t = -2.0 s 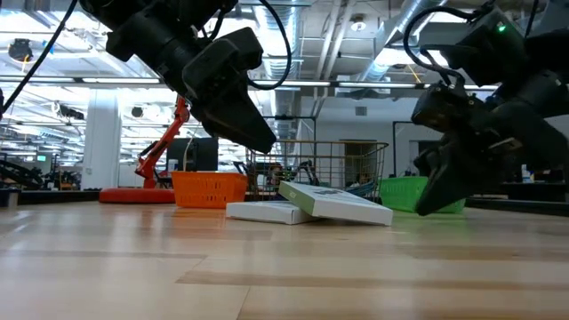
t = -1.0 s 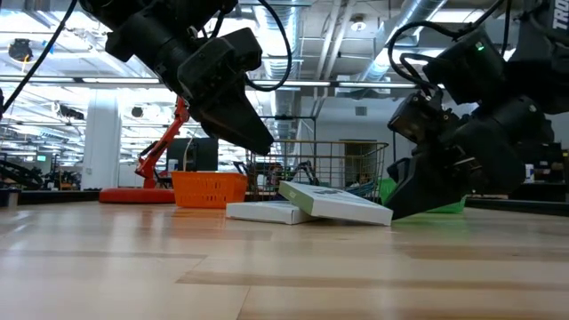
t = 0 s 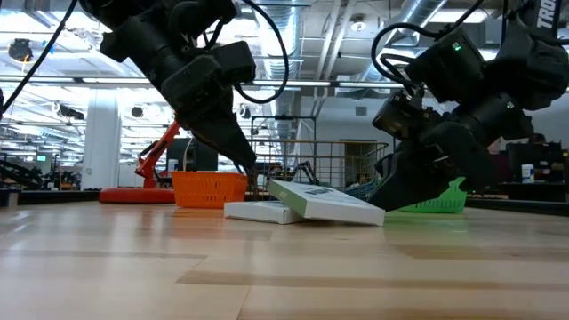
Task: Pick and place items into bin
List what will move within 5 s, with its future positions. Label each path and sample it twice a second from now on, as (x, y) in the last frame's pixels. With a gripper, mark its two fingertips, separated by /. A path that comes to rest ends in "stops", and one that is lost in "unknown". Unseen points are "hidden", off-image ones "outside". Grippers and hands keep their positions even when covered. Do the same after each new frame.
white and green box: (325, 203) (325, 203) (329, 204) (333, 204) (343, 201) (347, 196) (350, 190) (354, 185) (355, 181) (354, 179) (353, 177)
robot's left gripper: (255, 166)/(256, 163) (260, 162)/(259, 163) (268, 160)/(269, 156) (280, 199)/(281, 198) (292, 189)/(294, 185) (303, 178)/(304, 173) (312, 167)/(311, 164) (321, 154)/(318, 155) (326, 145)/(324, 148) stops

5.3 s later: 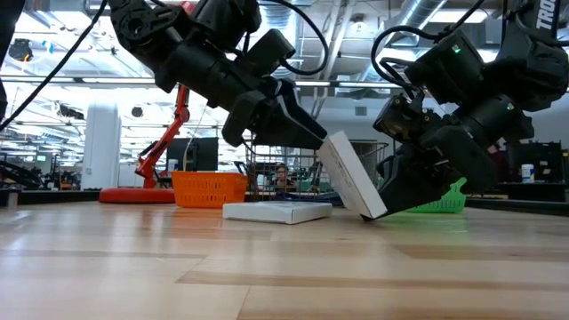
white and green box: (352, 175) (359, 181) (367, 174) (363, 166) (344, 122) (307, 75) (245, 94) (218, 122) (208, 133) (210, 133) (213, 139)
white and green box: (277, 212) (280, 212) (290, 212) stops
robot's left gripper: (326, 141)/(323, 153) (340, 146)/(335, 159) (359, 189)/(352, 206) (349, 191)/(348, 194) (321, 137)/(320, 138) (289, 88)/(289, 89) (220, 104)/(220, 106) (195, 128)/(195, 129) (192, 134)/(192, 136) stops

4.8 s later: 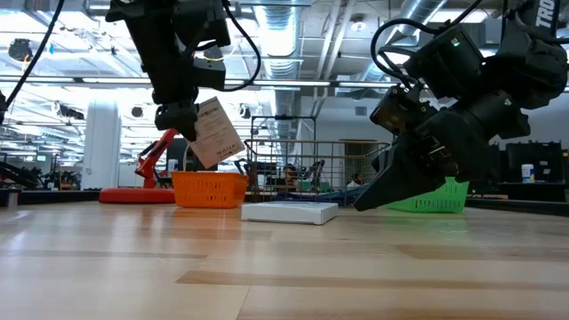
white and green box: (212, 133) (216, 148) (220, 162) (224, 177) stops
white and green box: (290, 212) (290, 212) (290, 212) (290, 212) (289, 212) (289, 212) (292, 203) (302, 168) (292, 184) (282, 196) (282, 194)
robot's left gripper: (193, 134)/(193, 138) (193, 132)/(194, 141) (194, 135)/(195, 143) (217, 143)/(217, 145) (224, 174)/(222, 178) (229, 209)/(226, 215) (247, 202)/(244, 208) (249, 202)/(246, 207) (250, 201)/(248, 206) (257, 198)/(255, 203) (259, 197)/(257, 202)
robot's right gripper: (356, 208)/(356, 208) (356, 208)/(356, 208) (356, 208)/(356, 208) (354, 207)/(354, 207) (337, 204)/(337, 204) (343, 214)/(343, 214) (327, 199)/(327, 199) (329, 207)/(329, 207) (314, 232)/(314, 232) (308, 224)/(308, 224) (299, 217)/(299, 217)

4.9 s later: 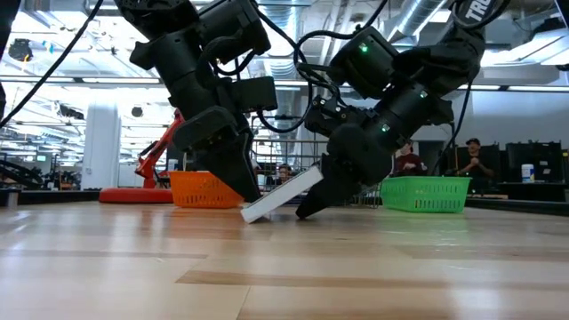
robot's right gripper: (300, 218)/(300, 218) (299, 217)/(299, 217) (302, 219)/(303, 219) (302, 218)/(304, 218) (304, 215)/(307, 212) (306, 209)/(308, 204) (298, 195)/(301, 189) (301, 198)/(305, 188) (300, 198)/(306, 184) (297, 191)/(303, 175) (298, 190)/(303, 173)

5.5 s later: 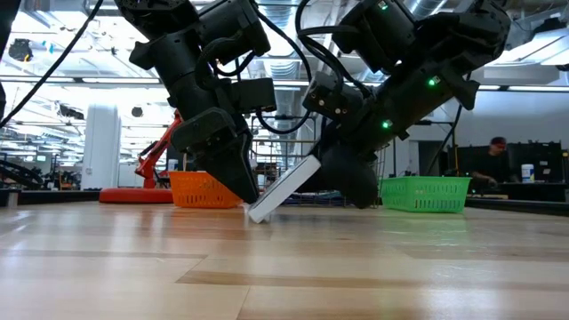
white and green box: (284, 188) (281, 186) (281, 186) (274, 181) (276, 182) (277, 183) (276, 183) (269, 182) (271, 177) (280, 171) (294, 166)
robot's left gripper: (257, 198)/(255, 203) (257, 198)/(255, 203) (257, 198)/(255, 203) (257, 198)/(255, 203) (257, 198)/(255, 203) (257, 198)/(255, 203) (257, 198)/(255, 203) (257, 198)/(254, 203) (258, 197)/(256, 201) (243, 202)/(236, 207) (242, 169)/(233, 178)
robot's right gripper: (297, 189)/(300, 170) (294, 185)/(294, 163) (294, 185)/(293, 162) (290, 181)/(286, 156) (290, 181)/(286, 156) (291, 181)/(285, 154) (291, 184)/(281, 155) (290, 180)/(284, 163) (295, 182)/(291, 172) (307, 178)/(304, 170) (326, 176)/(324, 169)

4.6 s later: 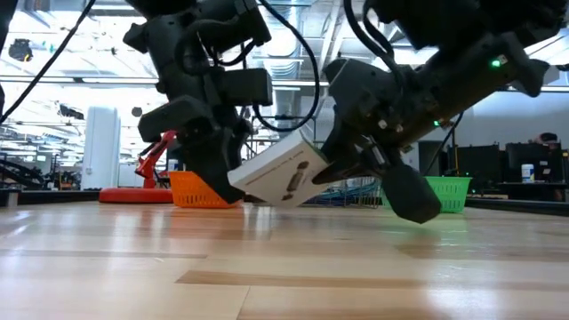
white and green box: (282, 170) (294, 164) (293, 154) (287, 141) (282, 141) (274, 143) (252, 107) (226, 101) (210, 125) (206, 137) (202, 149)
robot's left gripper: (243, 198)/(236, 203) (243, 161)/(234, 172) (251, 141)/(242, 155) (261, 136)/(254, 150) (259, 136)/(257, 139) (255, 139)/(254, 142) (234, 103)/(234, 106) (207, 99)/(207, 102) (192, 125)/(193, 128) (192, 141)/(194, 146) (193, 140)/(196, 150)
robot's right gripper: (313, 179)/(310, 171) (326, 176)/(324, 169) (318, 165)/(318, 159) (305, 151)/(306, 144) (303, 150)/(303, 143) (310, 169)/(308, 145) (339, 189)/(336, 160) stops

